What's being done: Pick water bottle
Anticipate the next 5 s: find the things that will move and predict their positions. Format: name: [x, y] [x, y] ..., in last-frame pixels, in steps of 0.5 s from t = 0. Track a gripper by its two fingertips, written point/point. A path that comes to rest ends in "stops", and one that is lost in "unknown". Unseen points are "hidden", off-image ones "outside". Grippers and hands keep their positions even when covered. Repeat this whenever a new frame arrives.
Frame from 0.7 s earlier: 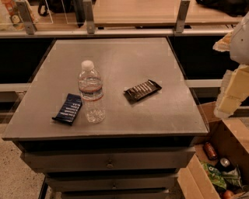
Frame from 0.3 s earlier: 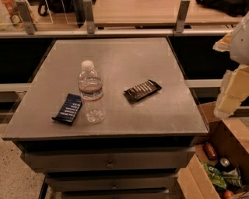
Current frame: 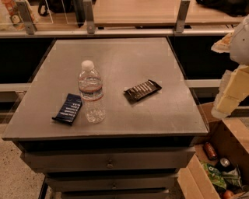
robot gripper: [213, 49]/[216, 115] [203, 60]/[204, 124] [185, 66]/[182, 128] [164, 67]/[157, 128] [152, 65]/[144, 125] [142, 65]/[134, 124] [127, 66]/[119, 123] [112, 66]/[103, 123] [100, 69]/[94, 124] [92, 75]/[88, 125] [89, 84]/[84, 117]

